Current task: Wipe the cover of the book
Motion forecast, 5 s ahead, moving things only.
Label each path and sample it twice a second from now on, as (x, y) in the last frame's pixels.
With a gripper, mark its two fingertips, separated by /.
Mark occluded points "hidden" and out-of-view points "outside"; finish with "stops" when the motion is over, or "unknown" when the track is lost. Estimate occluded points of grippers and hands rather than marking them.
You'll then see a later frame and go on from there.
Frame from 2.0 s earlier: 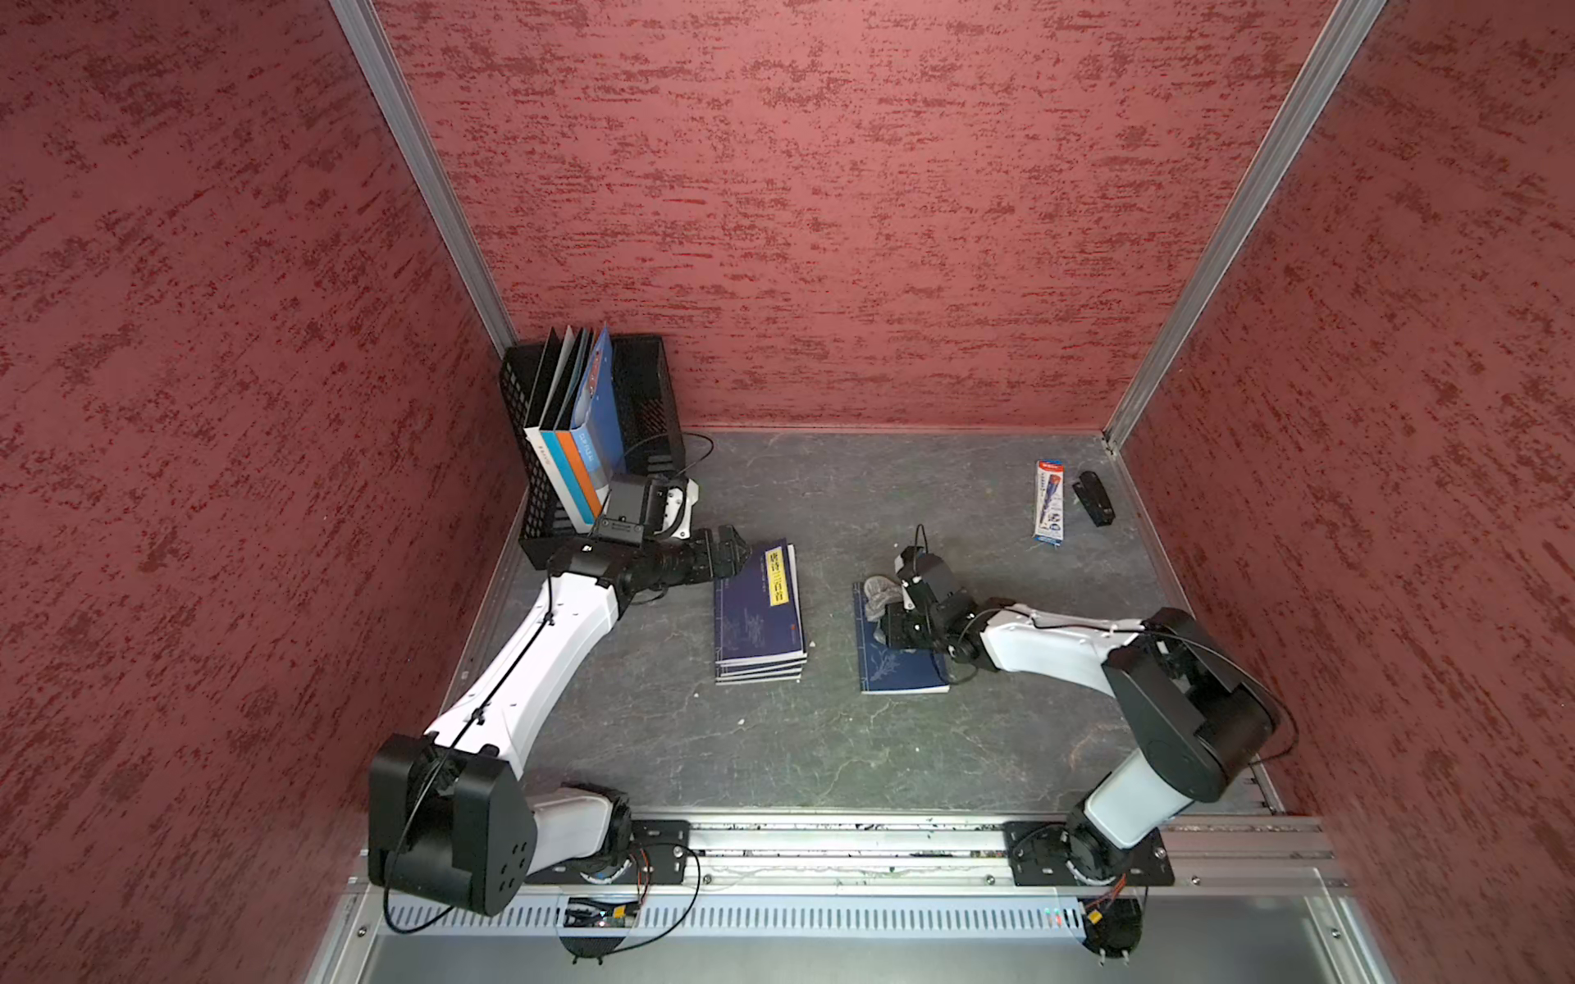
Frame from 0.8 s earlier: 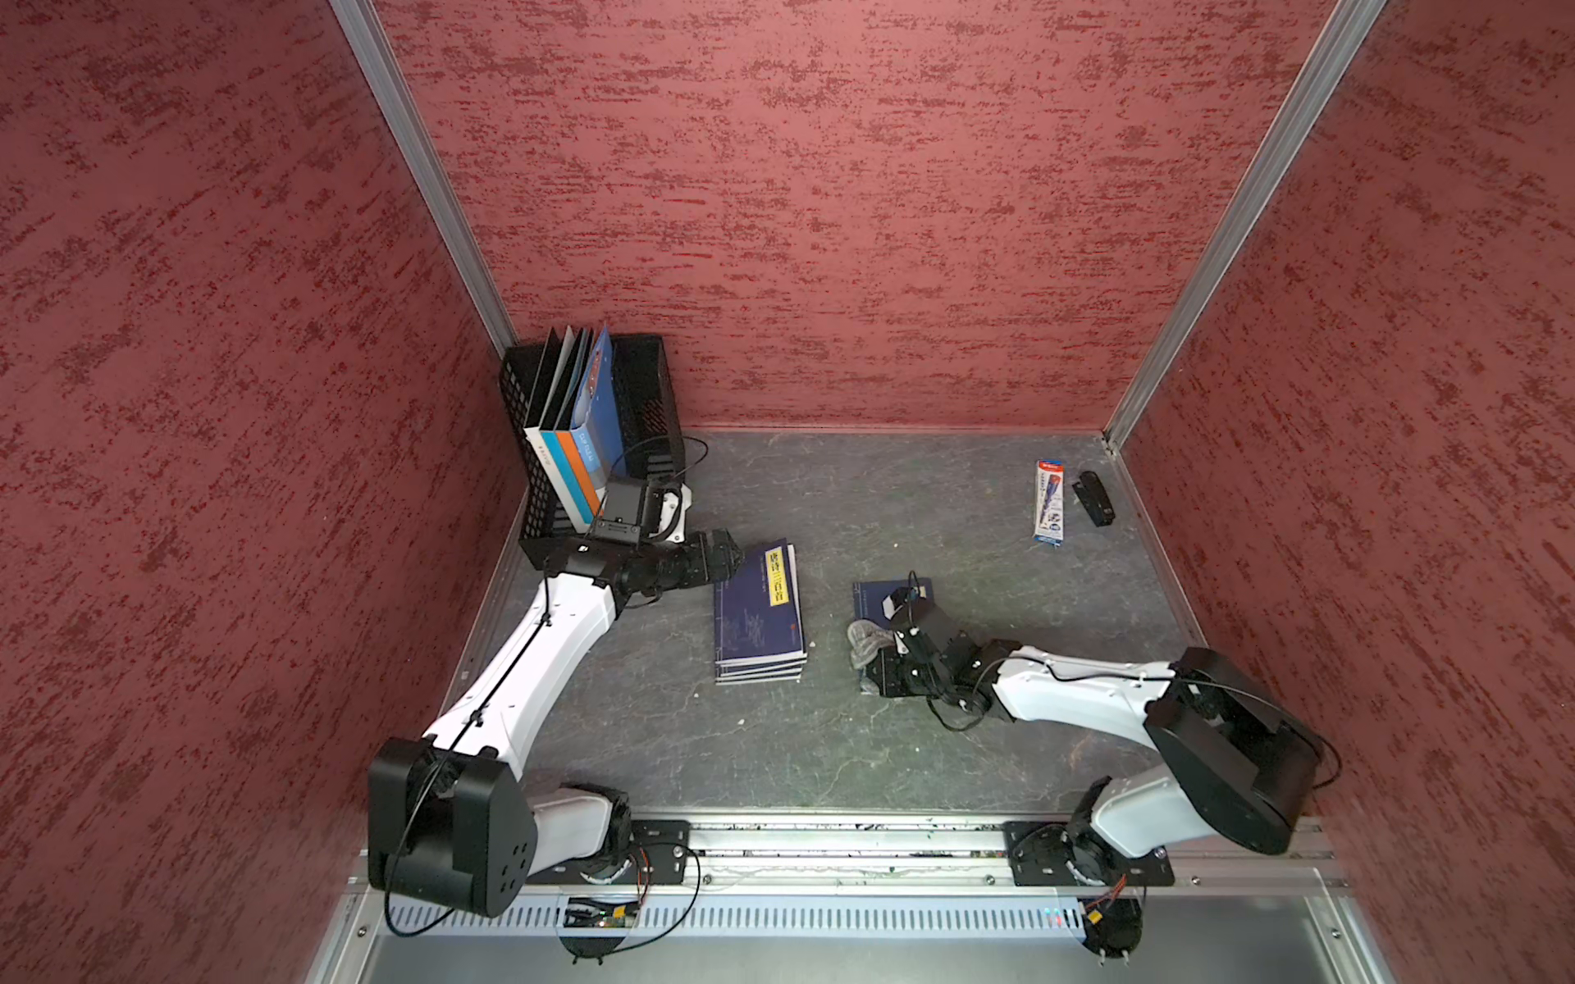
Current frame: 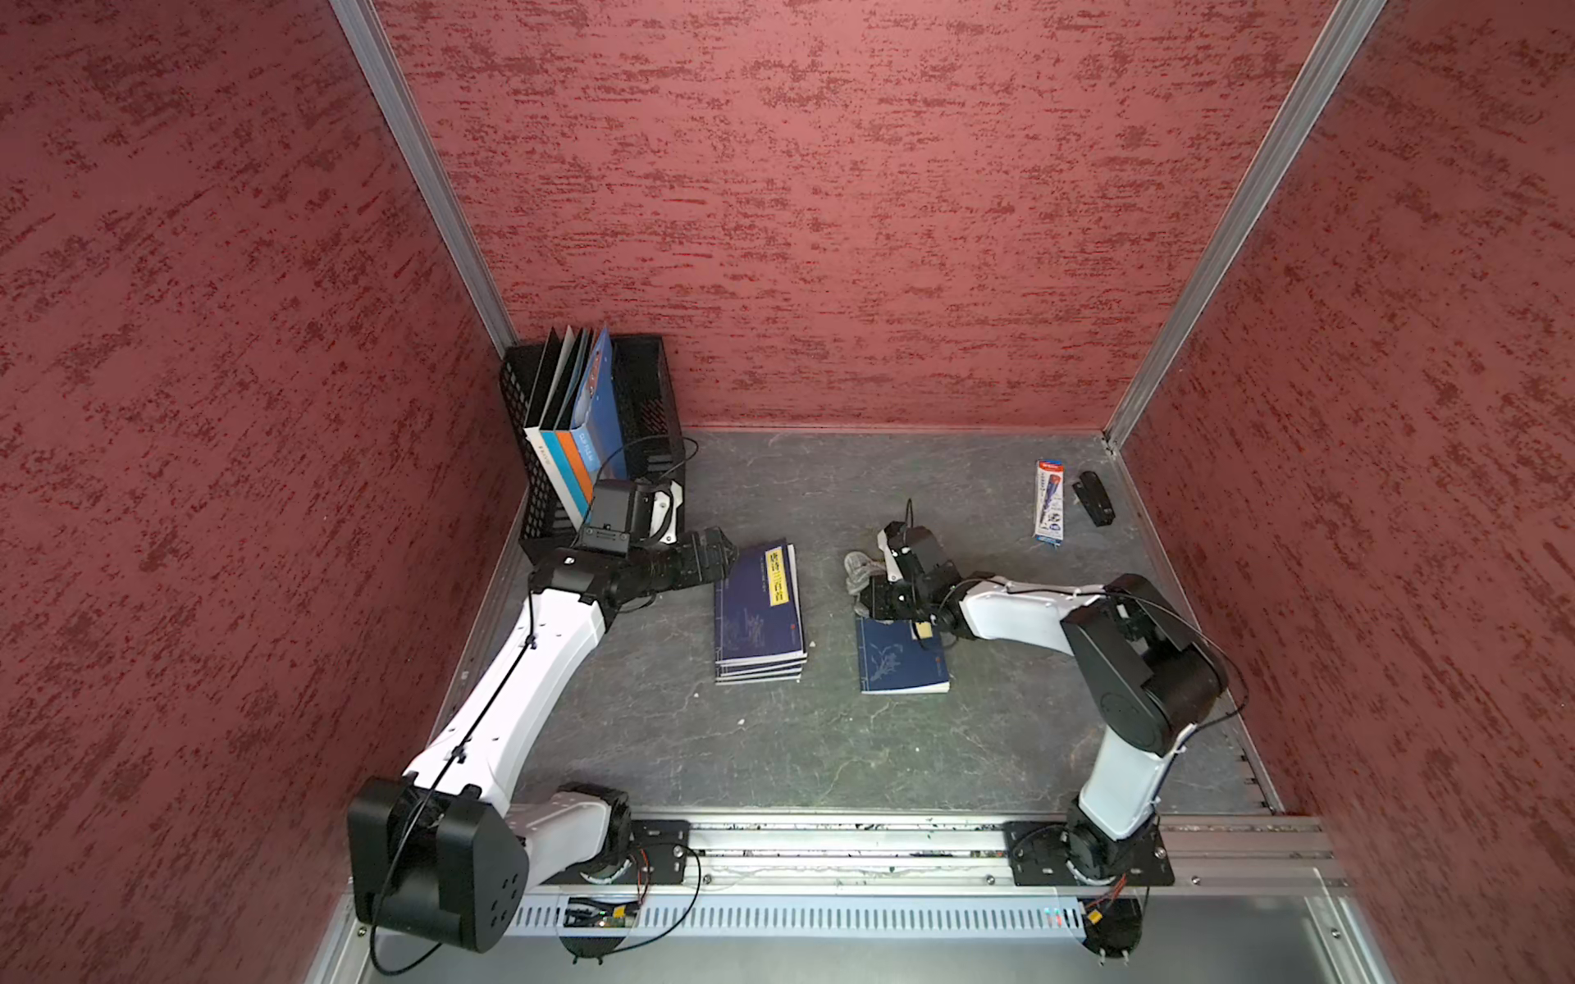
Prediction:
grey cloth: (859, 576) (876, 637) (869, 619) (864, 617) (868, 639) (871, 581) (895, 616) (899, 628) (884, 602) (876, 623) (869, 643)
robot's left gripper: (679, 565)/(734, 553) (680, 568)/(734, 555) (680, 575)/(735, 562) (682, 571)/(736, 558) (683, 571)/(737, 558) (684, 569)/(737, 557) (691, 571)/(744, 558) (707, 565)/(760, 554) (723, 566)/(777, 559) stops
robot's right gripper: (867, 597)/(876, 597) (880, 663)/(889, 664) (863, 590)/(872, 590) (865, 656)/(873, 655) (874, 674)/(883, 674) (877, 598)/(886, 599) (906, 636)/(916, 636) (909, 668)/(920, 668) (883, 606)/(893, 607) (880, 657)/(890, 657) (878, 677)/(888, 677)

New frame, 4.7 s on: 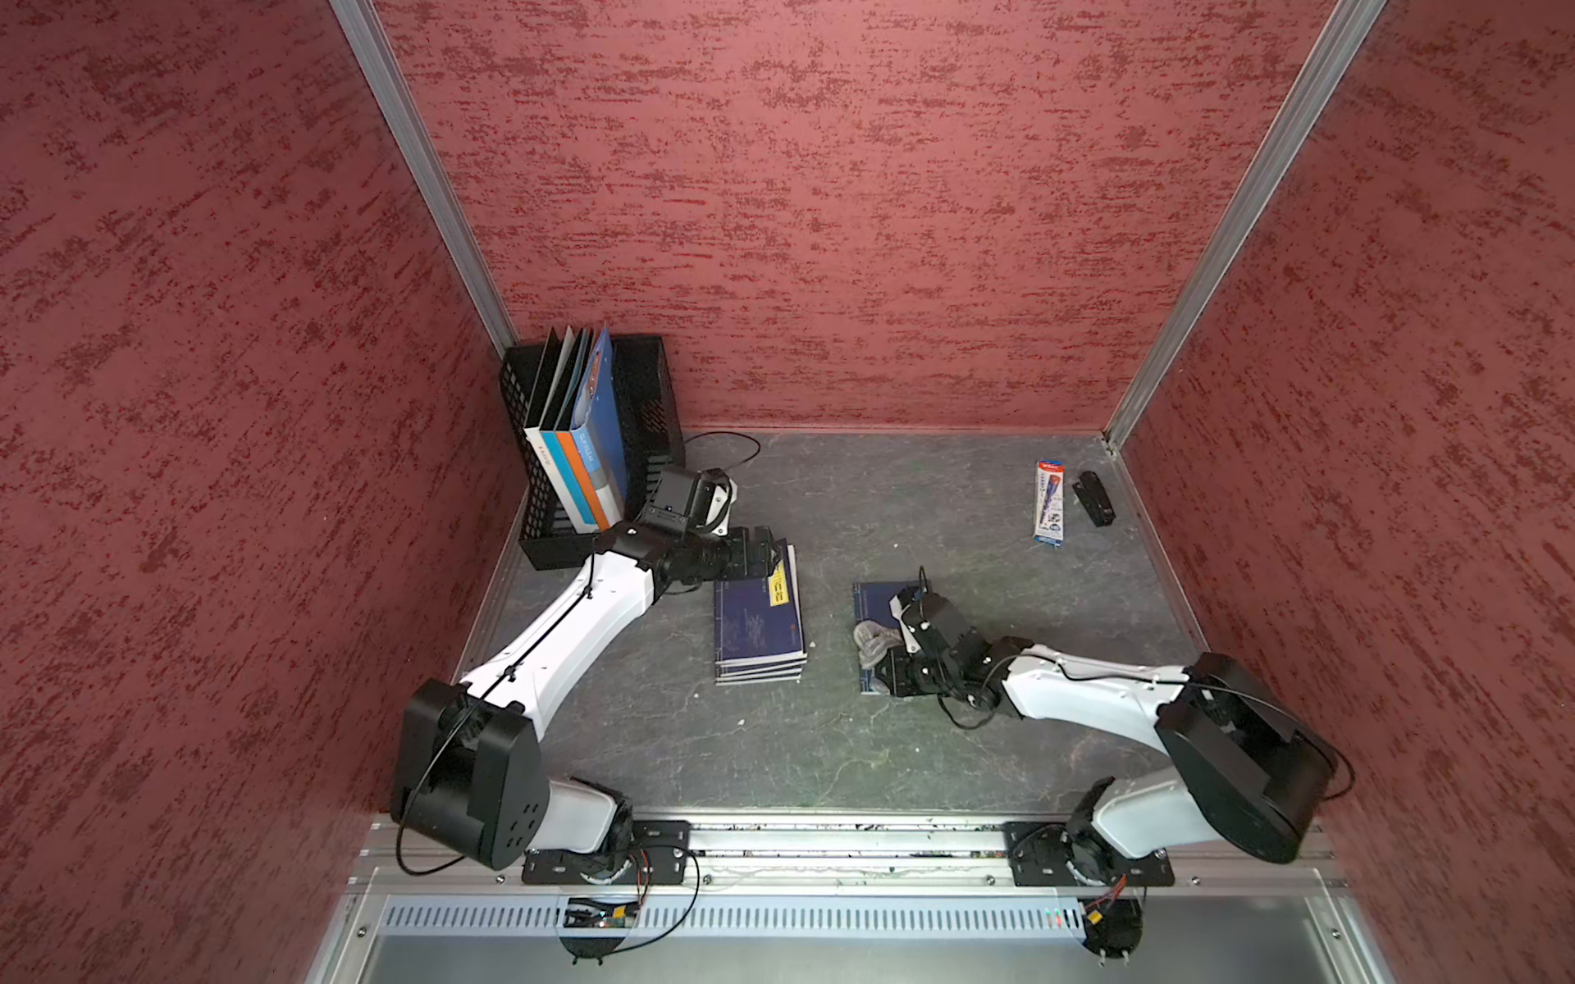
grey cloth: (874, 647) (865, 641) (860, 586) (866, 593) (880, 630) (893, 606) (910, 581) (907, 615) (893, 642) (861, 610) (861, 589)
robot's right gripper: (878, 675)/(889, 674) (876, 675)/(886, 674) (865, 604)/(875, 604) (870, 601)/(880, 601) (890, 671)/(900, 672) (895, 628)/(906, 629) (913, 593)/(924, 595) (907, 636)/(918, 637) (894, 672)/(905, 673) (867, 628)/(878, 629) (866, 604)/(878, 604)

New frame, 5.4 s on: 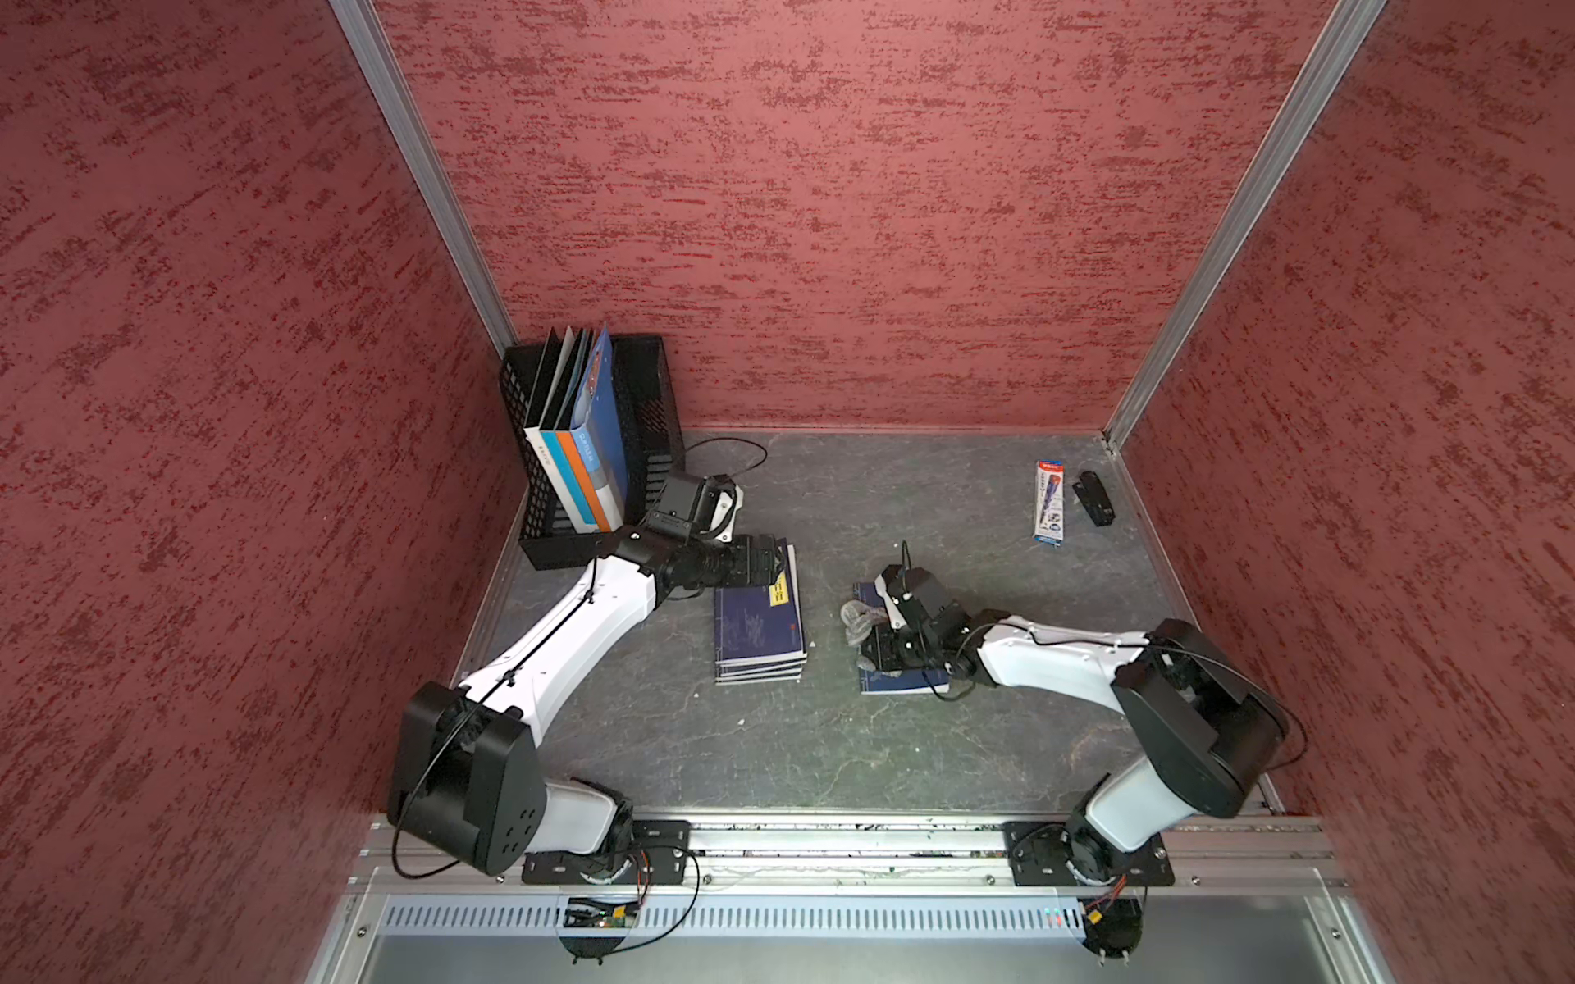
grey cloth: (859, 622) (862, 641) (860, 602) (870, 593) (897, 636) (899, 606) (905, 596) (911, 638) (917, 626) (936, 605) (955, 584)
robot's left gripper: (728, 567)/(783, 564) (730, 567)/(784, 563) (730, 567)/(784, 564) (727, 564)/(782, 561) (728, 568)/(783, 565) (733, 569)/(788, 566) (740, 570)/(795, 570) (743, 568)/(798, 567) (753, 573)/(808, 574) (771, 583)/(827, 588) (793, 597)/(849, 603)
robot's right gripper: (864, 650)/(876, 649) (869, 684)/(882, 682) (868, 623)/(880, 624) (869, 604)/(882, 605) (899, 668)/(912, 669) (896, 638)/(909, 640) (908, 611)/(921, 613) (912, 668)/(925, 670) (920, 636)/(935, 639) (932, 547)/(948, 551) (963, 548)/(997, 558)

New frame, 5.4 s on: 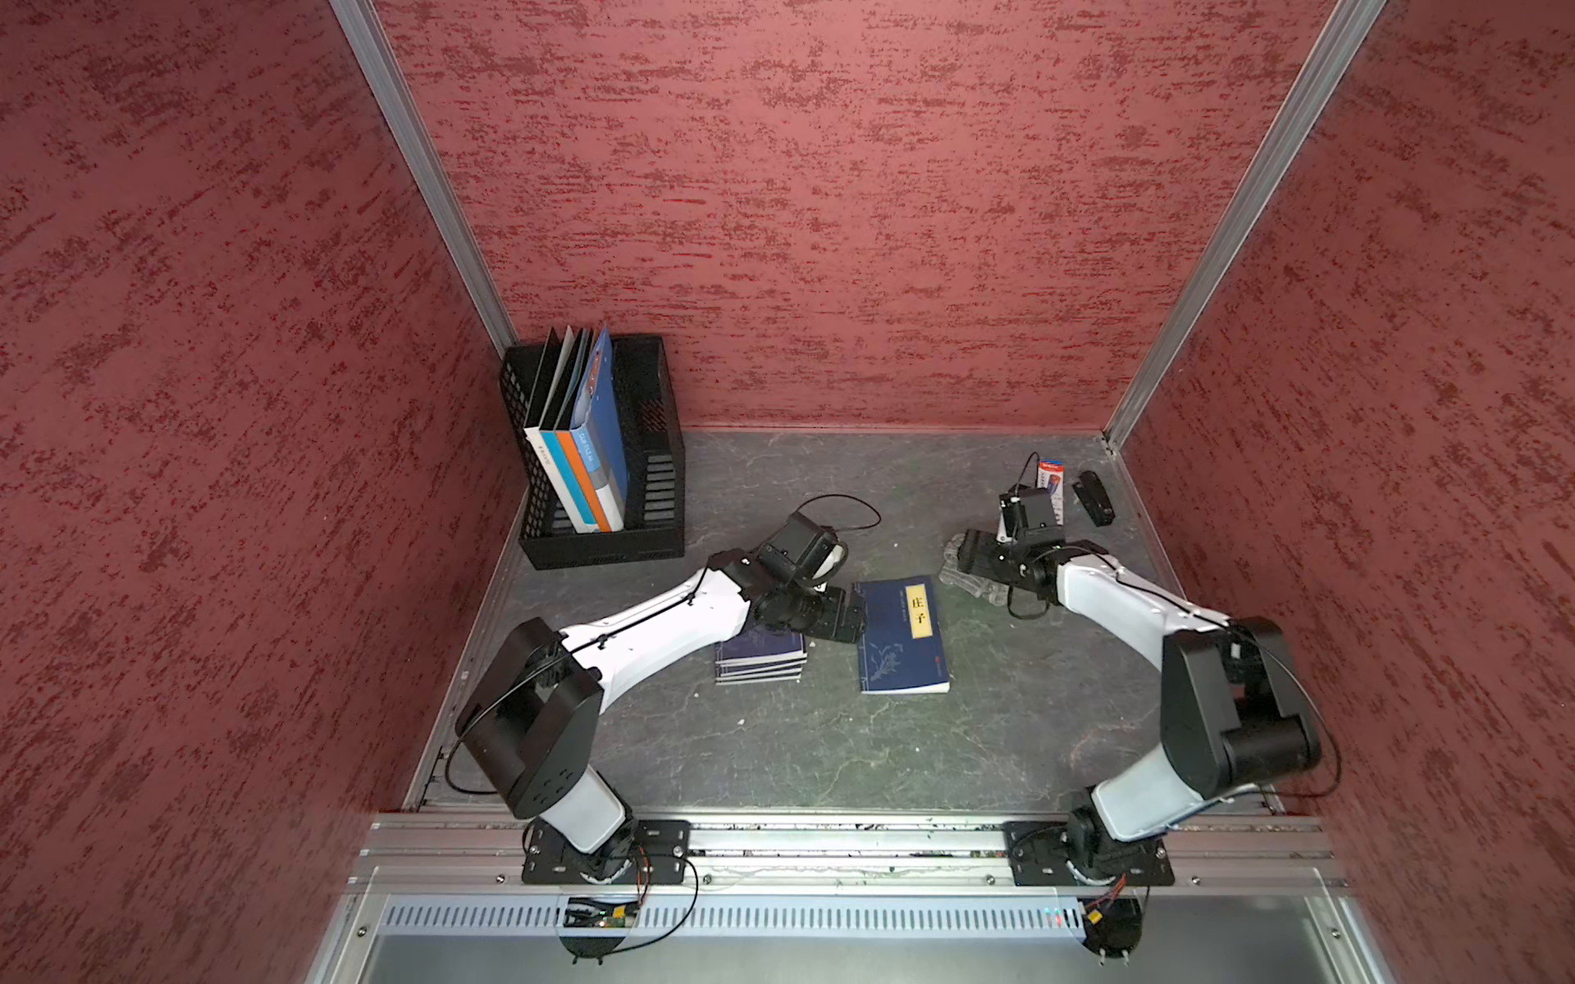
blue book with yellow label: (901, 637) (901, 637) (901, 637) (901, 637) (901, 636) (901, 633) (903, 628) (906, 621) (909, 615) (902, 611) (847, 592)
robot's left gripper: (809, 617)/(865, 626) (830, 621)/(885, 627) (839, 632)/(891, 635) (846, 643)/(891, 642) (858, 642)/(898, 638) (862, 636)/(899, 632) (864, 625)/(893, 620) (870, 620)/(892, 614) (902, 621)/(918, 617) (894, 624)/(897, 623) (869, 587)/(872, 586)
robot's right gripper: (961, 552)/(1005, 564) (931, 622)/(970, 627) (932, 648)/(956, 651) (925, 646)/(941, 648) (923, 646)/(936, 647) (923, 644)/(937, 645) (925, 641)/(938, 643) (927, 637)/(941, 640) (923, 631)/(937, 634) (919, 631)/(944, 635) (910, 603)/(951, 605)

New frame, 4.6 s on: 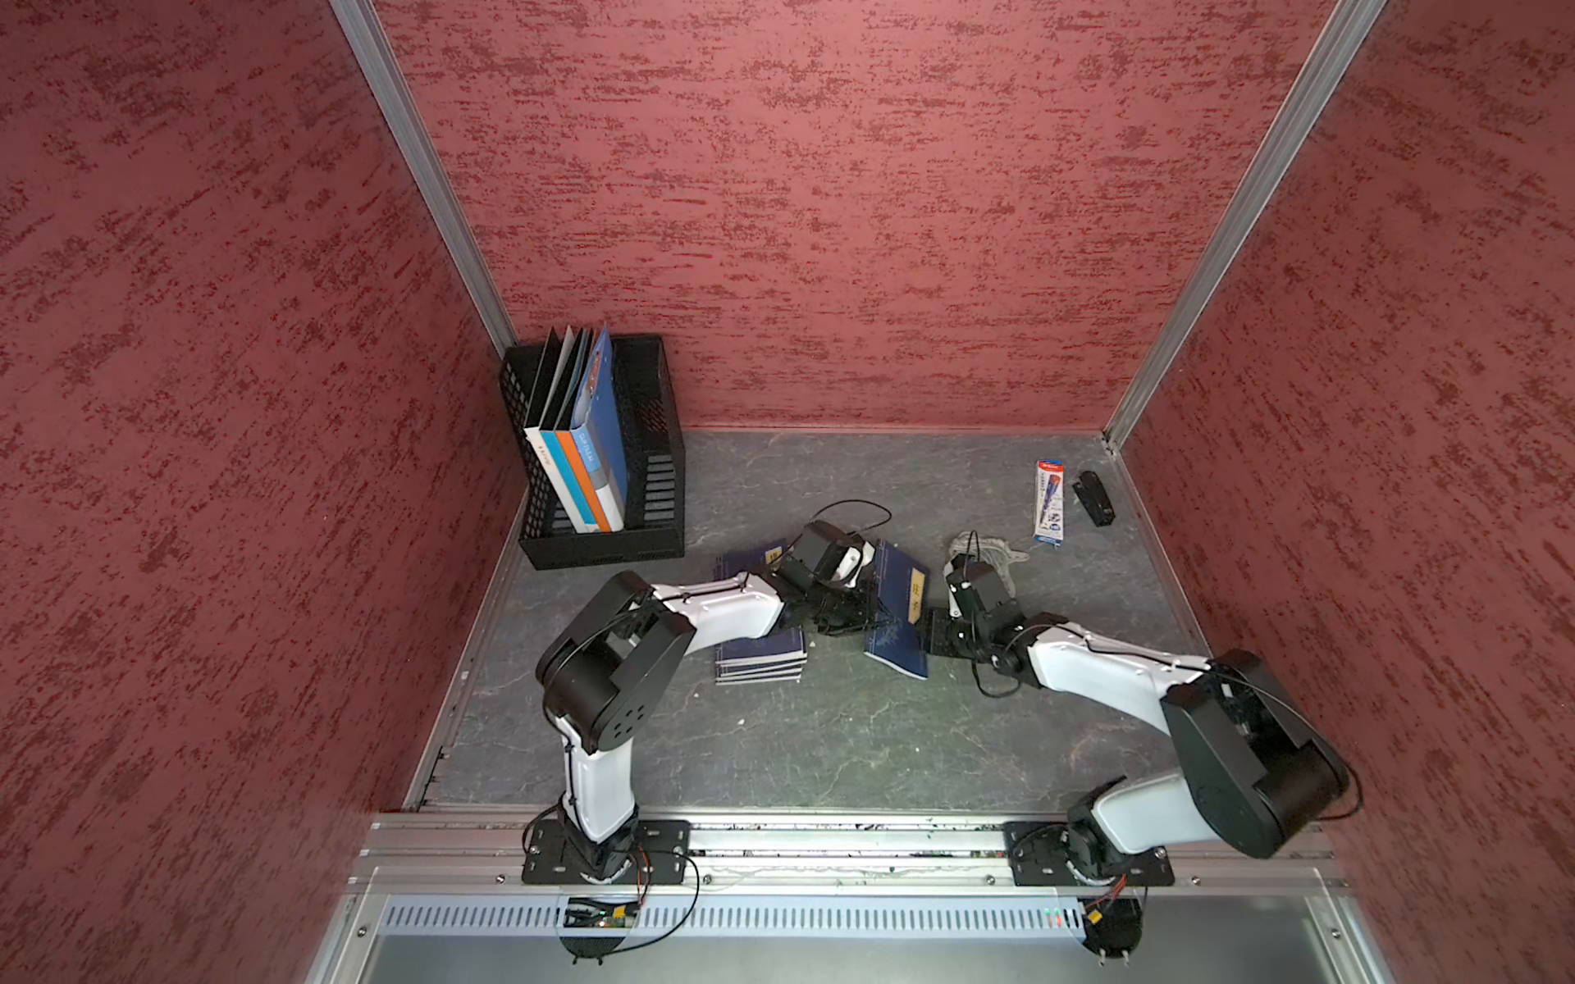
blue book with yellow label: (898, 610) (828, 585) (771, 570) (765, 590) stops
robot's left gripper: (891, 621)/(894, 621) (851, 577)/(854, 576) (747, 593)/(750, 591) (744, 617)/(746, 615) (743, 619)/(745, 617) (744, 612)/(748, 608) (736, 620)/(746, 613) (727, 618)/(747, 606) (719, 619)/(749, 605) (703, 619)/(743, 605) (663, 574)/(716, 561)
robot's right gripper: (914, 629)/(947, 633) (908, 598)/(950, 600) (902, 593)/(944, 594) (898, 592)/(939, 593) (895, 595)/(936, 596) (893, 598)/(934, 598) (891, 599)/(932, 599) (890, 601)/(931, 600) (888, 597)/(929, 596) (888, 595)/(929, 594) (899, 538)/(945, 535)

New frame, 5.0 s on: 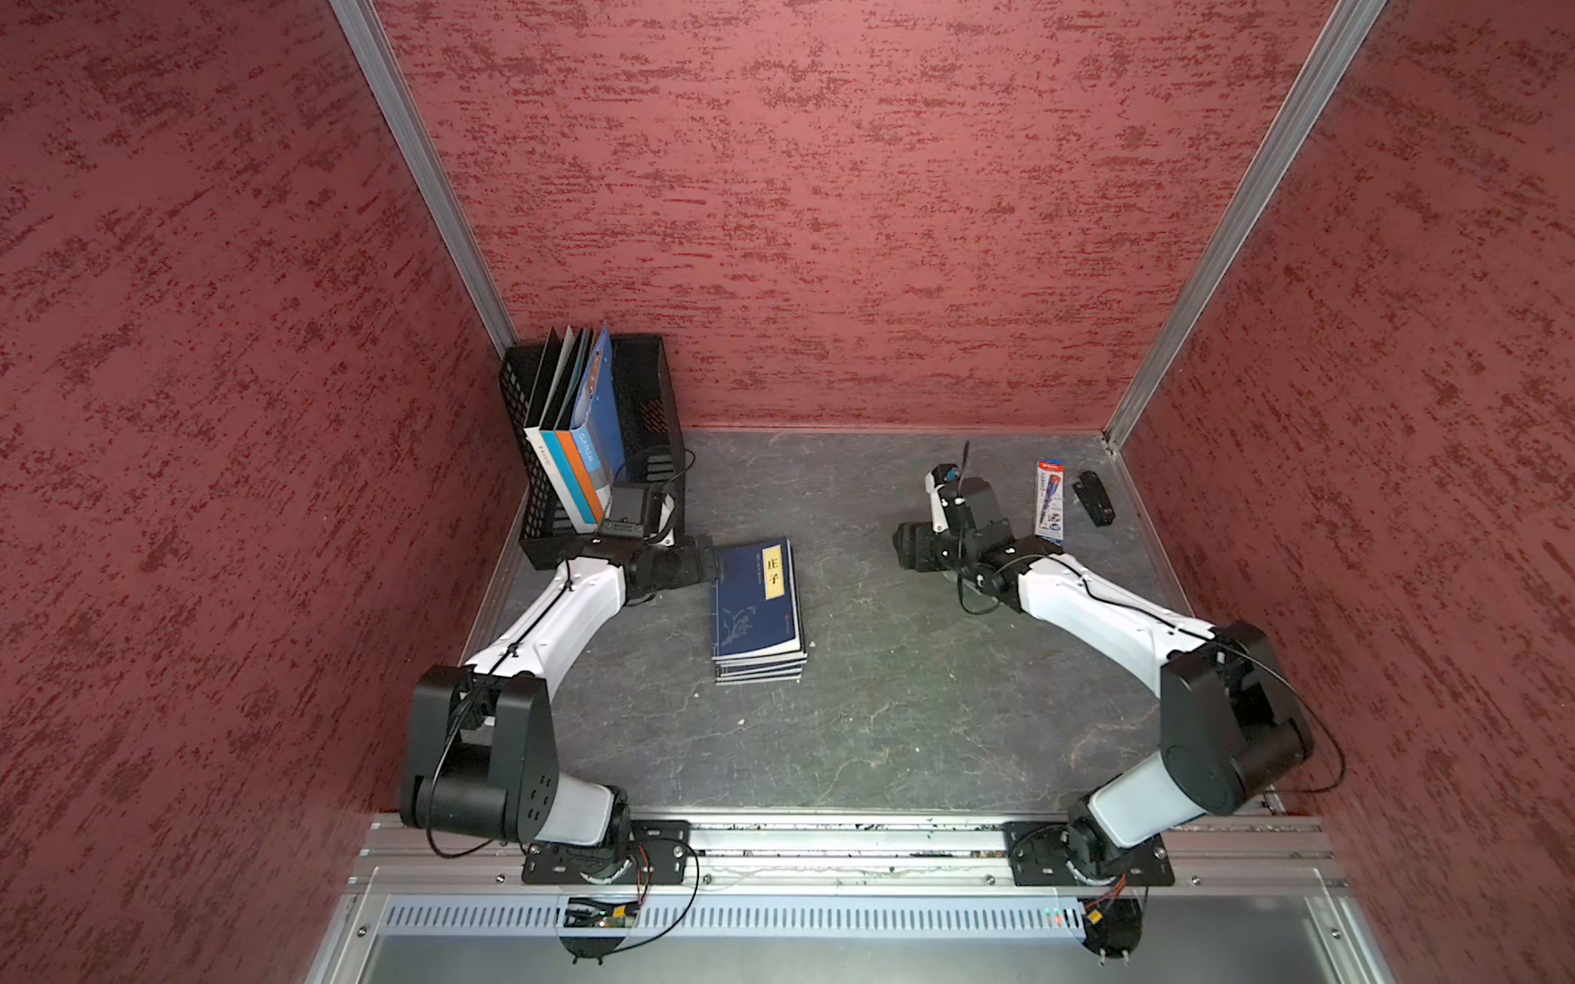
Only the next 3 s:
robot's left gripper: (663, 574)/(716, 561) (615, 572)/(669, 557) (606, 554)/(661, 543) stops
robot's right gripper: (899, 537)/(945, 535) (973, 502)/(1032, 508) (1031, 541)/(1090, 557) (1042, 541)/(1102, 558) stops

